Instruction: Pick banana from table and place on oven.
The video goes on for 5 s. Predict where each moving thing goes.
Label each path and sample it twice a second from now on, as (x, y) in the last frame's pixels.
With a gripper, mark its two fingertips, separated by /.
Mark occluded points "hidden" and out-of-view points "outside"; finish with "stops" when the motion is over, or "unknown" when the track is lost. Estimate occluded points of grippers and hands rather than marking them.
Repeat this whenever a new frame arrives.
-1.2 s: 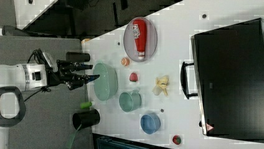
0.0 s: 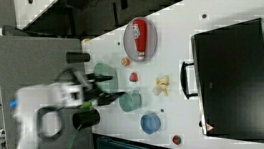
peeled toy banana: (161, 85) (161, 85) (161, 85) (160, 86) (157, 90) (144, 93) (94, 91) (124, 93) (179, 97) (219, 96) (239, 91)
robot gripper: (113, 77)/(125, 93) (129, 78)/(141, 93) (145, 79)/(156, 92) (159, 81)/(169, 92) (155, 85)/(162, 93) (142, 87)/(147, 93) (90, 86)/(96, 91) (119, 88)/(126, 93) (174, 92)/(181, 98) (202, 95)/(211, 102) (190, 95)/(203, 107)

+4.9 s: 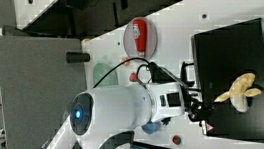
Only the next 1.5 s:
robot gripper: (203, 95)/(216, 107) (148, 93)/(160, 107) (92, 91)/(104, 107) (74, 92)/(83, 110)

